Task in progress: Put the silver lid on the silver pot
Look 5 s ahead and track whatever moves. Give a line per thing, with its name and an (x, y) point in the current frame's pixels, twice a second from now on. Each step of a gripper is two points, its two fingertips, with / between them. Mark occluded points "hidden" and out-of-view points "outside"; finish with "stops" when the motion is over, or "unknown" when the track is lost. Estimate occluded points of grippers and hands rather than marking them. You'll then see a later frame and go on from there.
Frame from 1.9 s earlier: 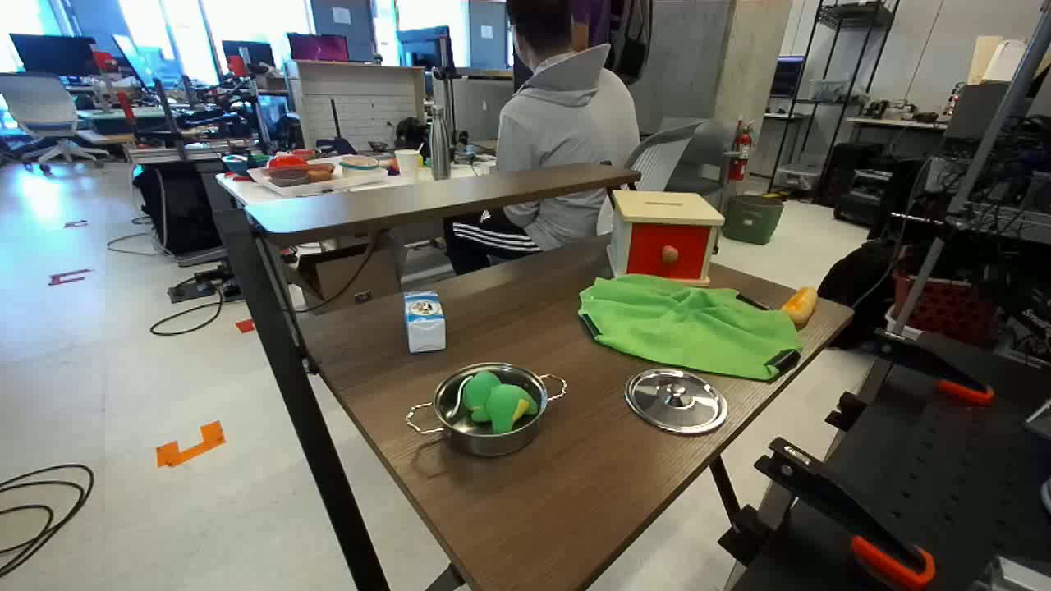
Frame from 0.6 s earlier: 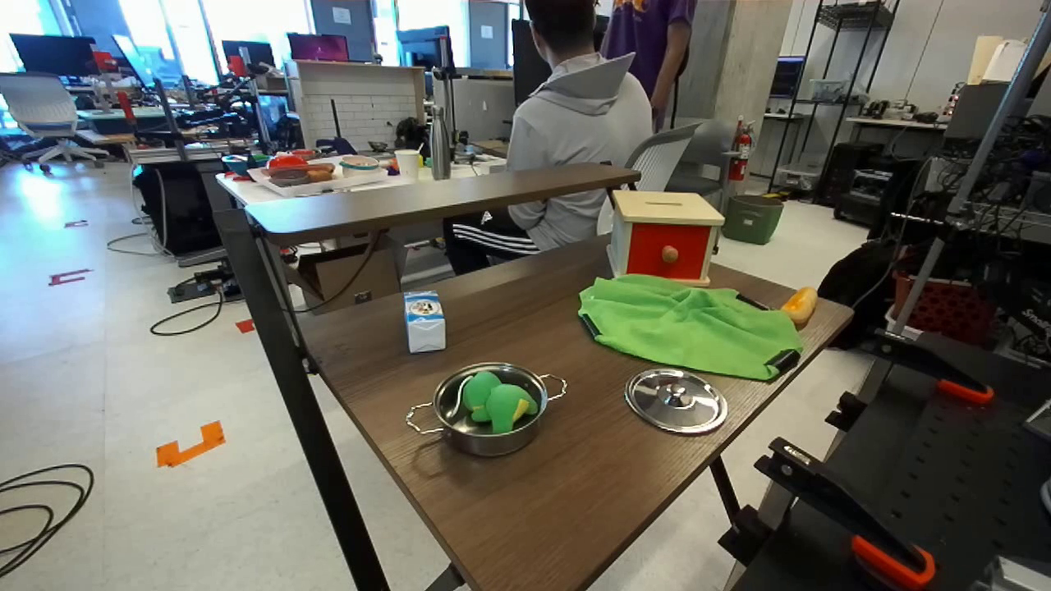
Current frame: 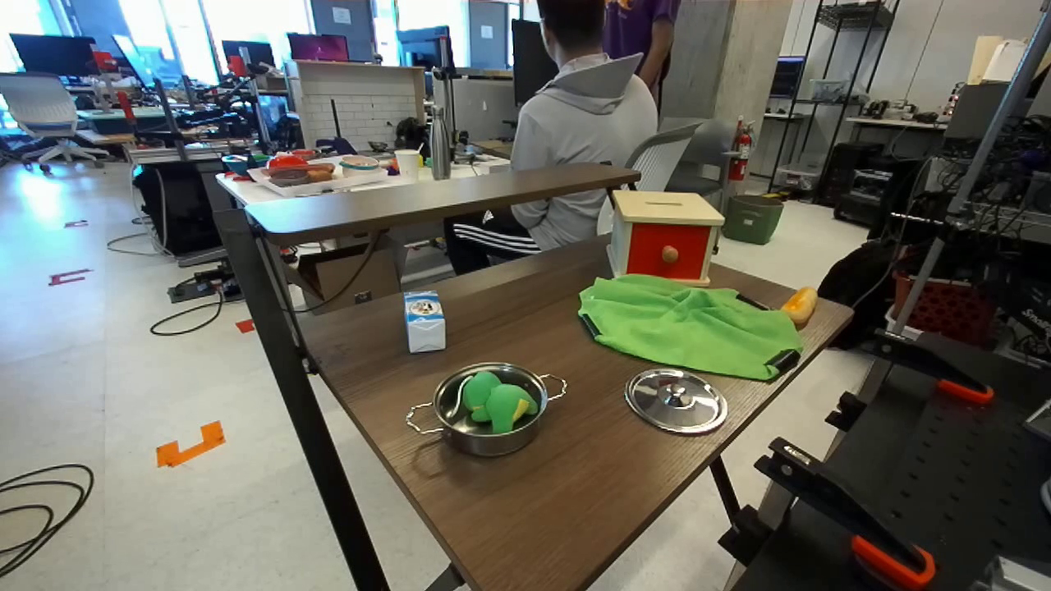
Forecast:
gripper: outside outside outside (974, 110)/(1006, 99) (935, 199)/(930, 234) (867, 296)/(840, 344) (801, 329)/(756, 374) (738, 347)/(683, 388) (712, 367)/(654, 411) (706, 369)/(646, 408) (685, 382)/(650, 400)

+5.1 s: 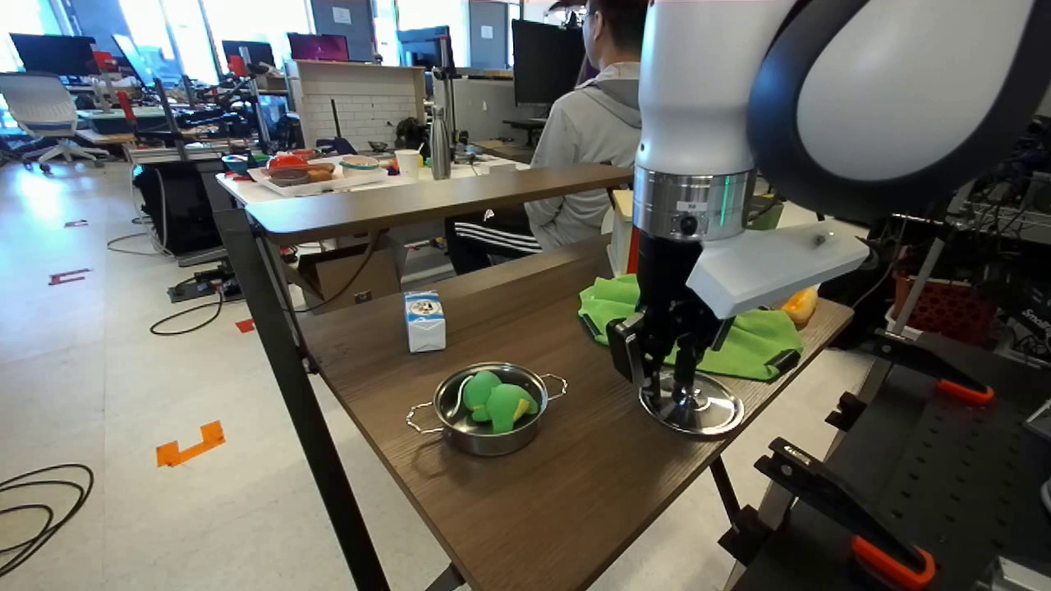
silver lid: (691, 404) (692, 409) (677, 412) (677, 412) (677, 412) (677, 412) (677, 412) (674, 411) (668, 408) (667, 398) (644, 321)
gripper: (682, 383)/(651, 399) (668, 385)/(667, 385) (670, 359)/(655, 365) (677, 305)/(620, 317) (706, 344)/(634, 370) (749, 367)/(683, 399) (756, 384)/(694, 421) (731, 391)/(671, 425) (694, 401)/(667, 416) (682, 395)/(668, 402) (661, 324)/(648, 329)

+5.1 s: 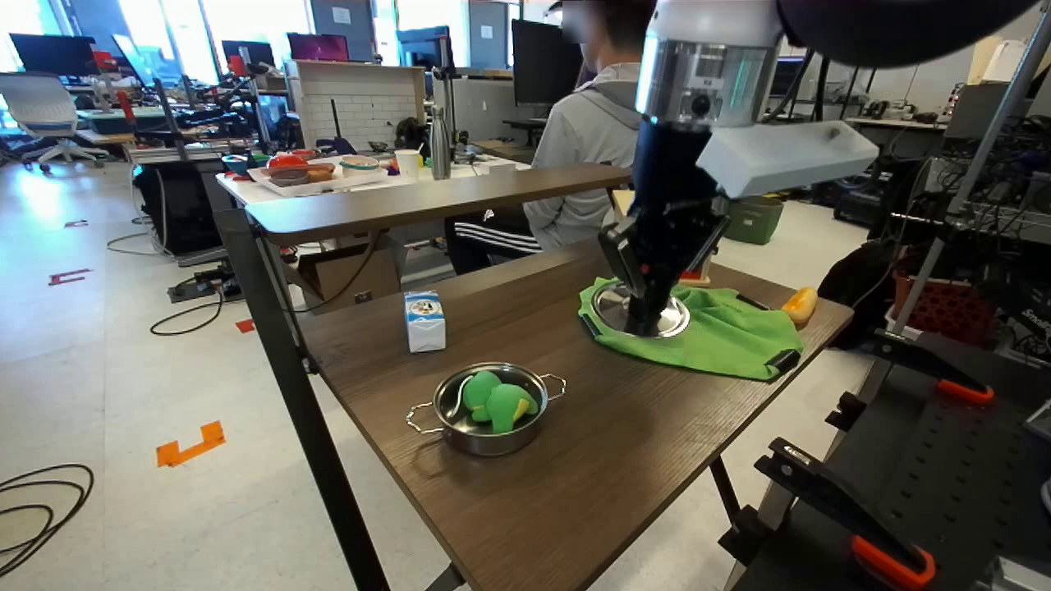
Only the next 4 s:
silver lid: (640, 310) (562, 307) (483, 304) (481, 384) (487, 398) (485, 397) (477, 394) stops
gripper: (655, 310)/(641, 315) (551, 256)/(533, 261) (506, 299)/(486, 307) (502, 379)/(484, 391) (506, 389)/(489, 400) (501, 391)/(485, 402) (496, 384)/(478, 395) (524, 369)/(465, 404) (542, 319)/(466, 351)

